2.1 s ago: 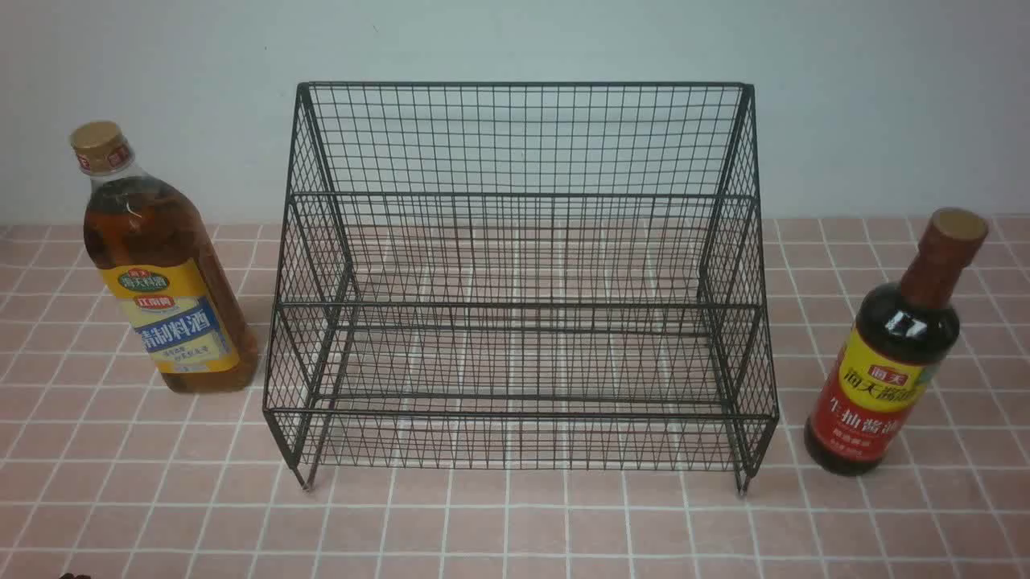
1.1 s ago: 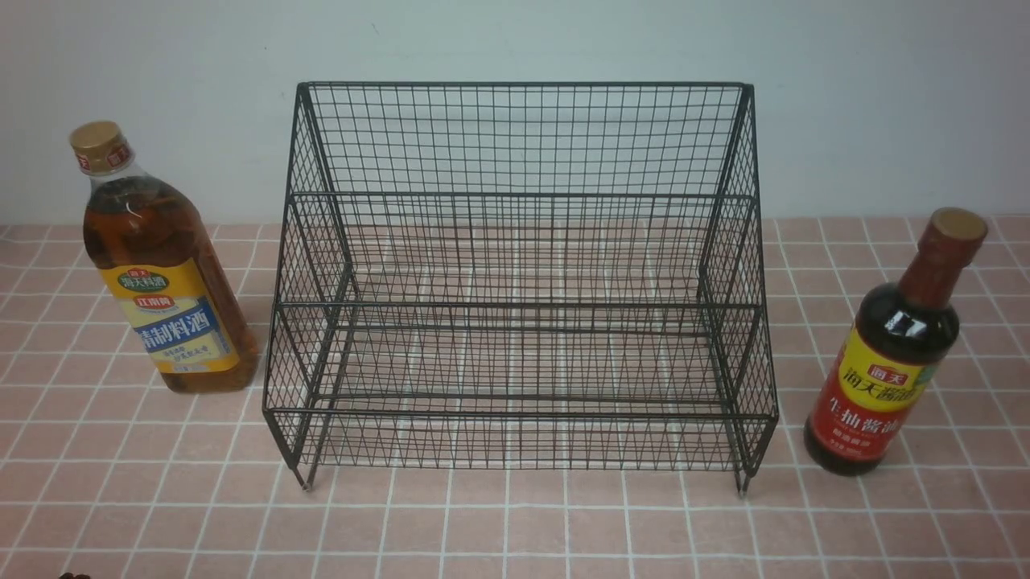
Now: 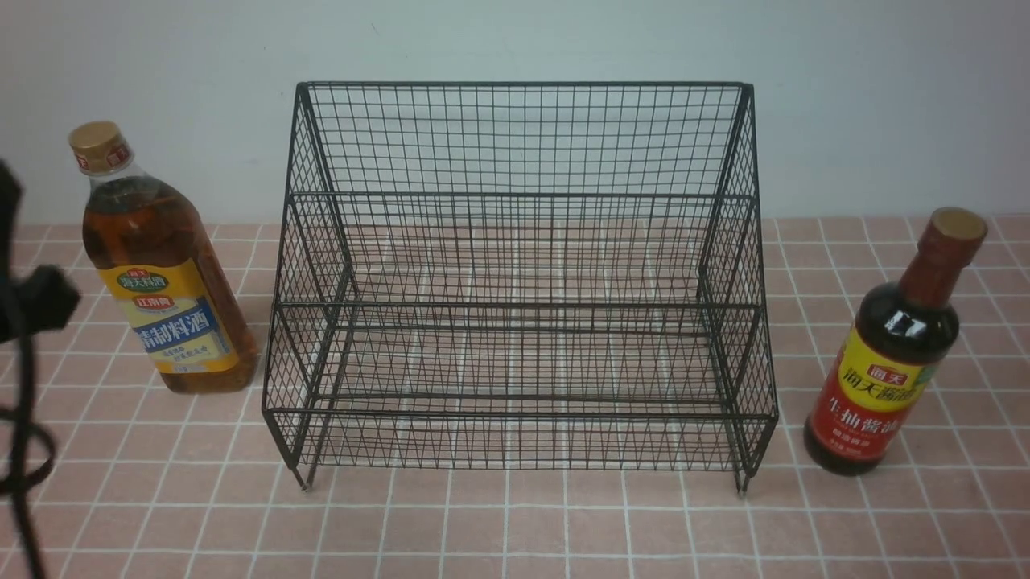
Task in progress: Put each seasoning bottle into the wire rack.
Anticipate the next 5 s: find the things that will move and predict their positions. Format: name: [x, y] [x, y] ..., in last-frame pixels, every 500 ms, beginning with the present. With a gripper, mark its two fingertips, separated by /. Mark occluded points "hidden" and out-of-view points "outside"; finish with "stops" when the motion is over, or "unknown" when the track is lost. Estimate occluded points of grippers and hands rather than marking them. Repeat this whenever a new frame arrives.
amber cooking wine bottle: [164, 275] [164, 275] [164, 275] [162, 275] [154, 274] [140, 245] [85, 124] [175, 119] [311, 130] [343, 139] [340, 138]
robot's left gripper: outside outside/[39, 74] outside/[62, 73] outside/[51, 95] outside/[75, 112] [43, 119]/[93, 111] outside outside outside outside outside

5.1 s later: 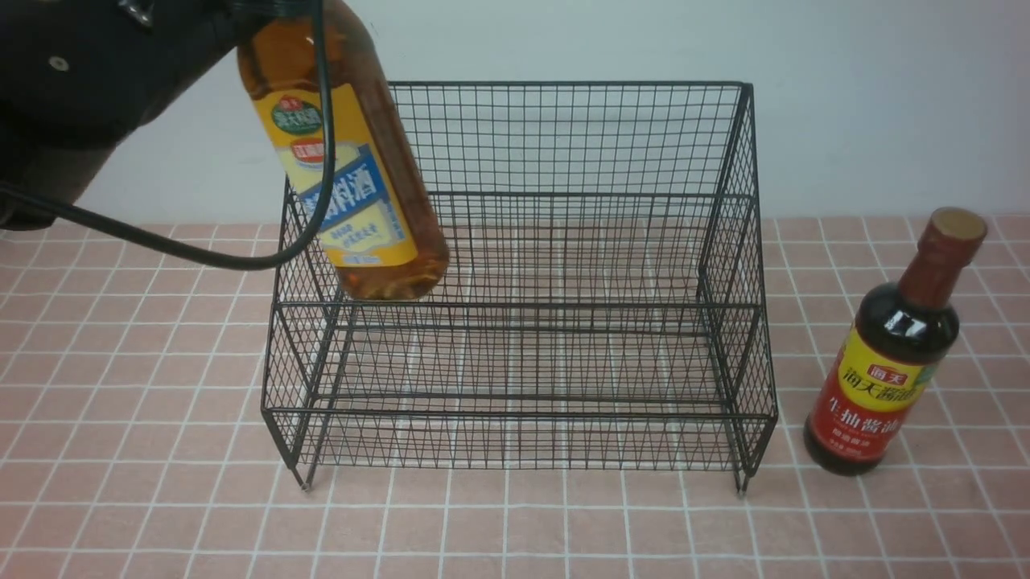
amber cooking wine bottle: [340, 138] [336, 105] [332, 72] [328, 39] [329, 33] [339, 46] [345, 73] [350, 97] [362, 122] [373, 148] [402, 180]

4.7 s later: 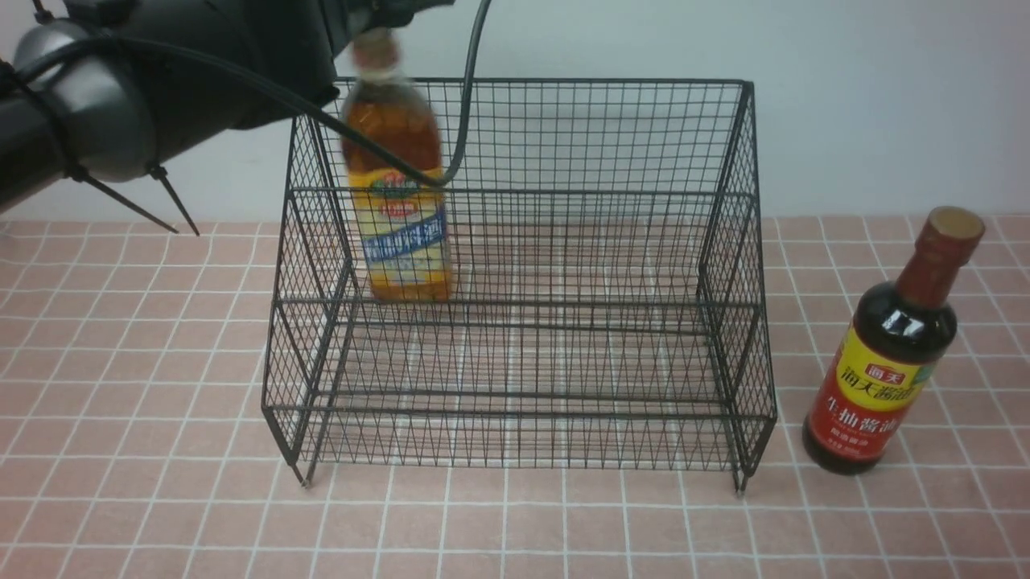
amber cooking wine bottle: [396, 177] [406, 181] [415, 186] [425, 190] stops

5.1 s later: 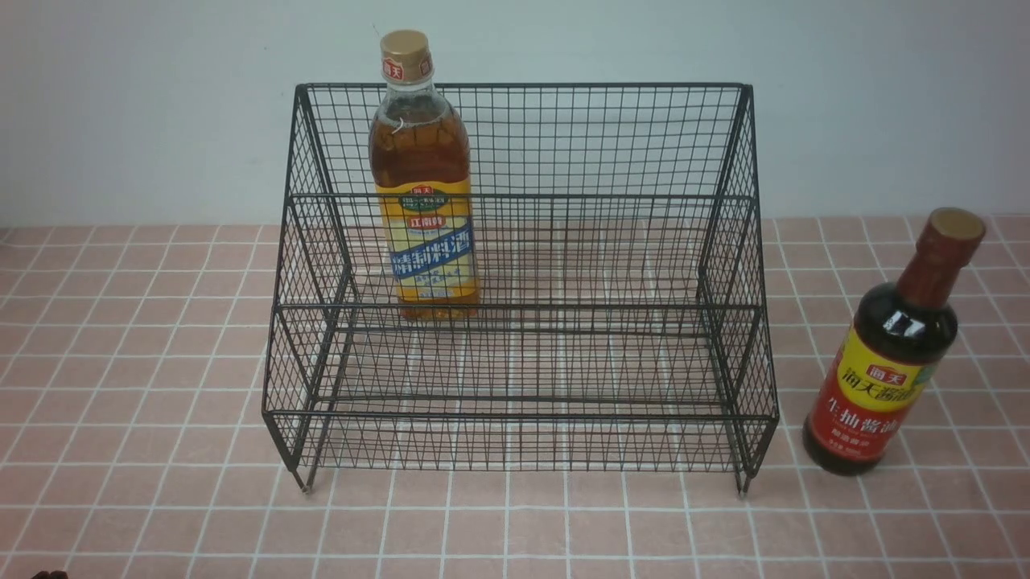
dark soy sauce bottle: [890, 352] [890, 352] [890, 352] [890, 352] [890, 352] [884, 352] [877, 352] [927, 204] [889, 107] [725, 123] [673, 148]
robot's right gripper: outside outside outside outside outside [919, 252]/[1003, 241] [881, 247]/[919, 240] [943, 61]/[991, 45] outside outside outside

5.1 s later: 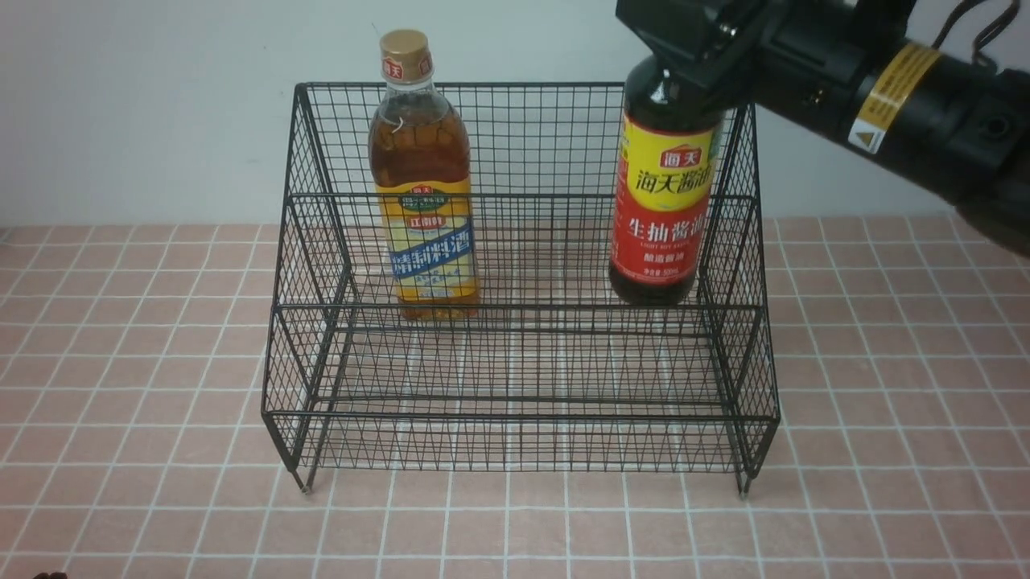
dark soy sauce bottle: [669, 153] [667, 177] [662, 215] [657, 253] [650, 258] [643, 263] stops
robot's right gripper: outside [633, 39]/[662, 27] [633, 124]/[661, 113] [624, 139]/[653, 126] [640, 66]/[690, 46] outside outside outside outside outside outside

